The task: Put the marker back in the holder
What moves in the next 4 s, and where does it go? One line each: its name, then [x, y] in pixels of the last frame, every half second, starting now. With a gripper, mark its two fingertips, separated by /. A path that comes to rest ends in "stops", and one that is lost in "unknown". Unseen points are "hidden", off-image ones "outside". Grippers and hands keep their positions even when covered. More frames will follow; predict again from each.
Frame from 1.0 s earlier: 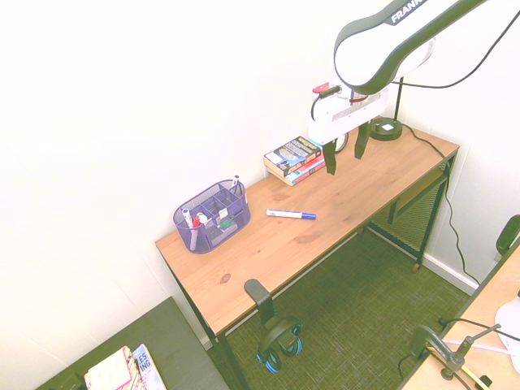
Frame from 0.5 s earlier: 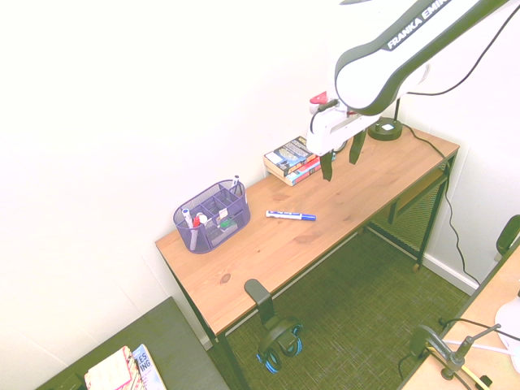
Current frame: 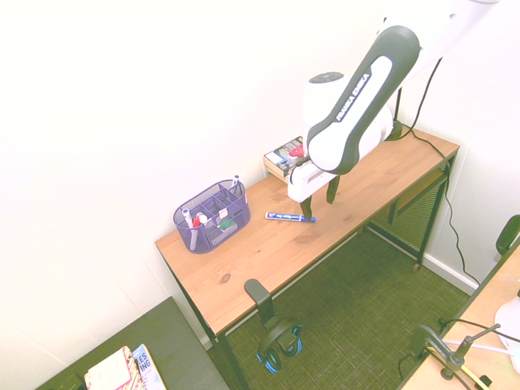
white marker with blue cap: [290, 217] [290, 216] [290, 216] [289, 219] [291, 221] [268, 206] [247, 192] [241, 188] [236, 185]
robot gripper: [308, 219]/[330, 203] [300, 232]/[320, 215] [297, 230]/[313, 216] [298, 229]/[308, 220] [298, 229]/[304, 225] [272, 211]/[279, 208] [249, 194]/[257, 192] [242, 187]/[249, 187] [235, 181]/[242, 182]

